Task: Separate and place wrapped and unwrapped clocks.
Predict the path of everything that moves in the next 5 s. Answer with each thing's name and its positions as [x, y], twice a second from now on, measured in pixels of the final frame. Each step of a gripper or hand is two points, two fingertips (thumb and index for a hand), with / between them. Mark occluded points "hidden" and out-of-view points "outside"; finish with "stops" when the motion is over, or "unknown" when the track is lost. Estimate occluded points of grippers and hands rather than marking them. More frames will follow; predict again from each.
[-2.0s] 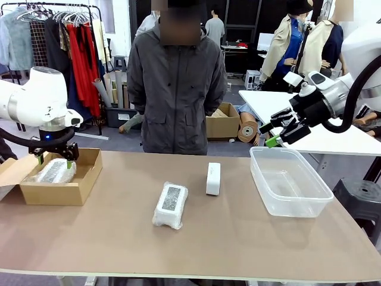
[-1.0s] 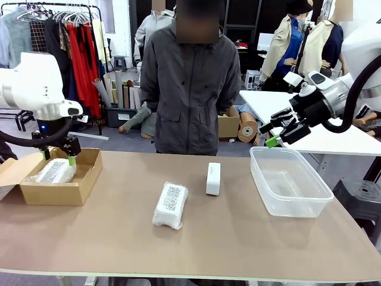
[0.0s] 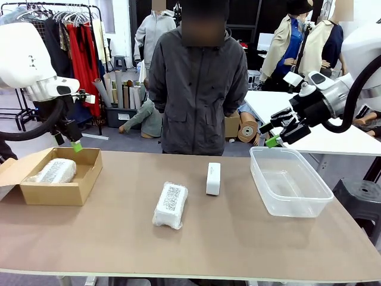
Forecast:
hand on the left: outside outside outside outside [160, 147]/[158, 149] [159, 154]/[156, 157] [151, 150]/[147, 152] [151, 147]/[147, 151] [167, 148]/[162, 158] [183, 150]/[177, 165] [180, 148]/[174, 162]
robot's left gripper: [77, 150]/[63, 143] [83, 154]/[70, 146] [101, 145]/[101, 131] [97, 127]/[107, 114] [96, 119]/[105, 109] [91, 116]/[100, 105] [93, 122]/[100, 107] [93, 123]/[100, 109] [93, 123]/[100, 108] [93, 123]/[100, 108] [94, 126]/[101, 111]

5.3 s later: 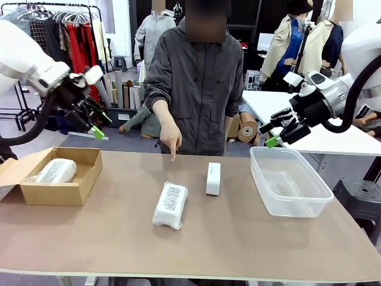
robot's left gripper: [102, 137]/[110, 123] [122, 160]/[124, 143] [130, 175]/[130, 157] [131, 175]/[130, 157] [149, 177]/[138, 157] [155, 179]/[139, 159] [157, 179]/[138, 161] [172, 182]/[148, 171] [180, 185]/[154, 180] [182, 185]/[157, 181] [186, 190]/[161, 189]

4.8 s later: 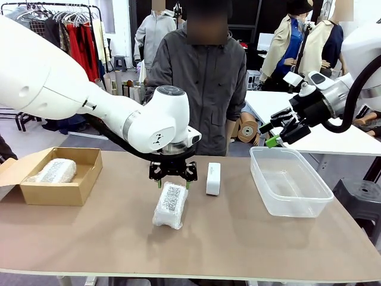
bubble-wrapped white clock: [170, 206] [172, 207] [173, 208] [173, 208] [176, 198] [181, 165] [186, 138] [189, 123] [189, 124] [188, 125] [169, 102]
robot's left gripper: [188, 187]/[162, 185] [187, 197]/[162, 196] [189, 206]/[163, 204] [187, 213]/[163, 210] [188, 207]/[167, 205] [196, 173]/[174, 169] [198, 141]/[176, 136] [203, 129]/[180, 123] [202, 130]/[180, 124] [200, 130]/[178, 123] [173, 98]/[151, 93]

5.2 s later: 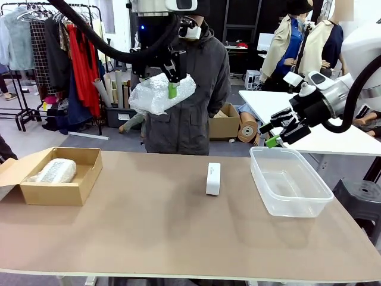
bubble-wrapped white clock: [162, 94] [85, 87] [91, 97] [89, 100] [71, 113] [52, 132] [48, 146] [48, 147] [48, 147] [50, 158] [54, 162]
robot's left gripper: [168, 97]/[146, 92] [100, 94]/[75, 84] [107, 102]/[81, 93] [104, 107]/[78, 97] [87, 116]/[60, 109] [67, 138]/[38, 136] [64, 148]/[36, 148] [65, 148]/[36, 148] [65, 148]/[36, 148] [65, 160]/[38, 159] [67, 164]/[43, 164]

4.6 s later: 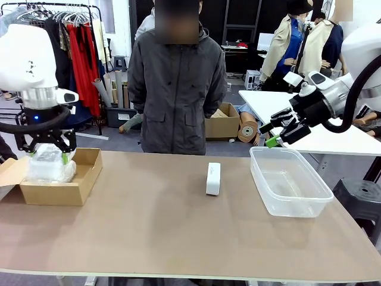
bubble-wrapped white clock: [50, 161] [55, 162] [59, 163] [61, 165] [65, 165] [68, 166] [70, 169] [74, 172] [75, 171] stops
robot's left gripper: [64, 163]/[37, 162] [69, 164]/[46, 163] [73, 163]/[50, 163] [75, 166]/[52, 165] [77, 166]/[56, 165] [78, 167]/[58, 166] [81, 170]/[62, 169] [86, 174]/[67, 173] [87, 172]/[65, 171] [89, 165]/[66, 164] [91, 164]/[68, 163]

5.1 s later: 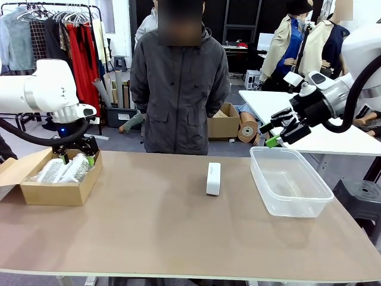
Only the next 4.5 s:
robot's left gripper: [91, 164]/[68, 163] [91, 165]/[68, 163] [91, 165]/[68, 163] [96, 158]/[78, 161] [95, 133]/[90, 136] [81, 123]/[94, 122] [76, 122]/[93, 121] [79, 127]/[95, 121] [82, 126]/[93, 113] [88, 121]/[98, 109]

